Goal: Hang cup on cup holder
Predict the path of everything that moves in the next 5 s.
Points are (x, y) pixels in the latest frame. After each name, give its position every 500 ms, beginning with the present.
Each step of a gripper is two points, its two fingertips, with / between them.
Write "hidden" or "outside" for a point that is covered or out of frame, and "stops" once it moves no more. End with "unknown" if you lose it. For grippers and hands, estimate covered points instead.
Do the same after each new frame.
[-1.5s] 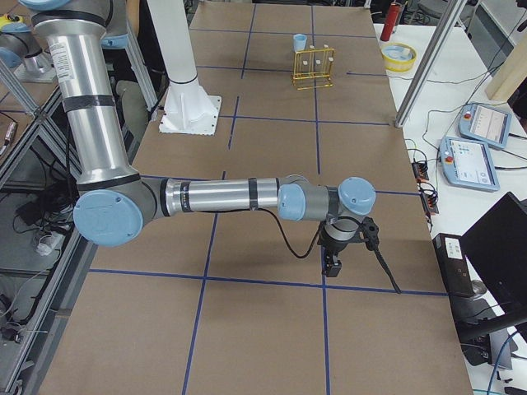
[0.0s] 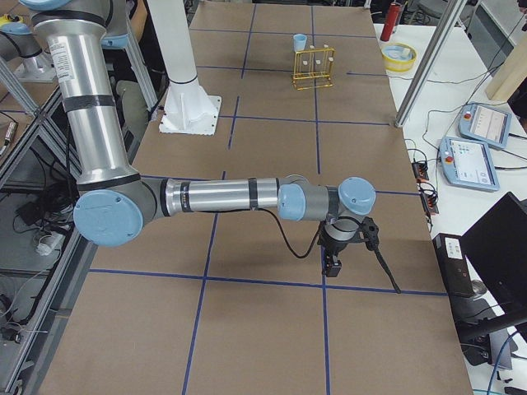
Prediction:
robot's left gripper: outside outside outside outside/(314, 7) (316, 13)/(315, 21) (301, 17)/(302, 25) (292, 25)/(294, 33) (289, 33)/(291, 41) (290, 39)/(292, 47) (291, 43)/(293, 52) (295, 41)/(298, 51)

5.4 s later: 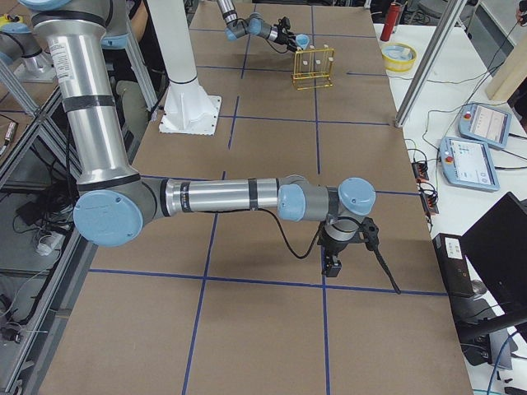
light blue cup: (301, 42) (301, 42) (301, 42) (301, 43) (302, 42) (304, 38) (306, 28) (307, 16) (310, 6) stops
robot's left gripper: (298, 44)/(300, 53) (298, 44)/(300, 53) (298, 44)/(300, 53) (298, 45)/(301, 54) (300, 47)/(302, 54) (302, 45)/(304, 51) (305, 29)/(305, 37) (308, 19)/(307, 30) (313, 5)/(310, 18) outside/(312, 5) outside/(310, 1)

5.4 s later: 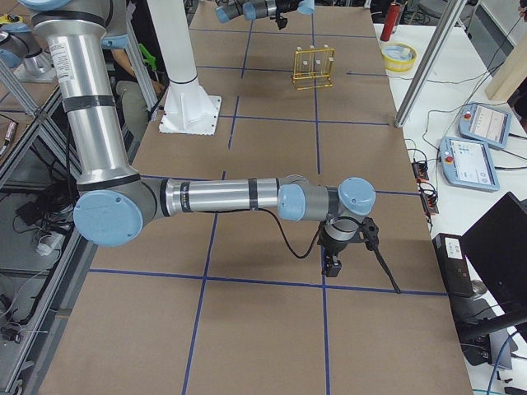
light blue cup: (306, 6) (304, 16) (302, 26) (300, 33) (300, 38) (300, 41) (300, 45) (300, 49) (299, 54) stops
robot's left gripper: outside/(306, 5) (305, 13)/(302, 15) (303, 26)/(301, 27) (303, 34)/(301, 34) (303, 38)/(301, 38) (303, 44)/(301, 43) (302, 47)/(301, 46) (302, 48)/(300, 48) (301, 48)/(299, 48) (301, 45)/(299, 46) (299, 29)/(298, 34)

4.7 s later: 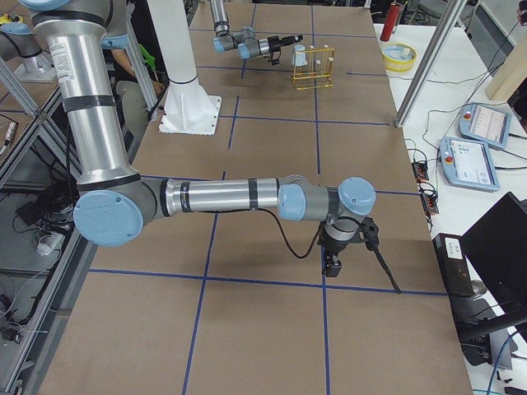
robot's left gripper: (301, 40)/(299, 42) (298, 22)/(297, 30) (297, 22)/(295, 38) (294, 30)/(290, 48) (290, 33)/(286, 47) (290, 35)/(282, 44) (295, 22)/(284, 29) (303, 3)/(294, 10) outside outside outside

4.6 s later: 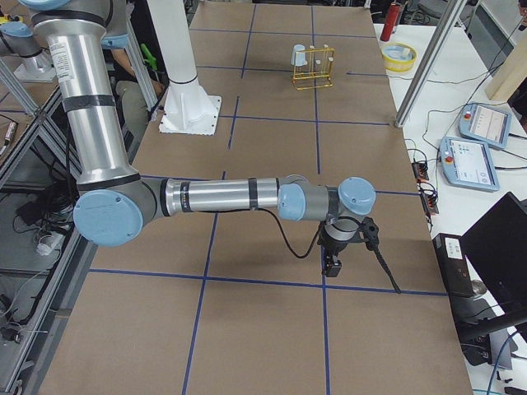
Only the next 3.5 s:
robot's left gripper: outside outside outside outside outside/(288, 0) stops

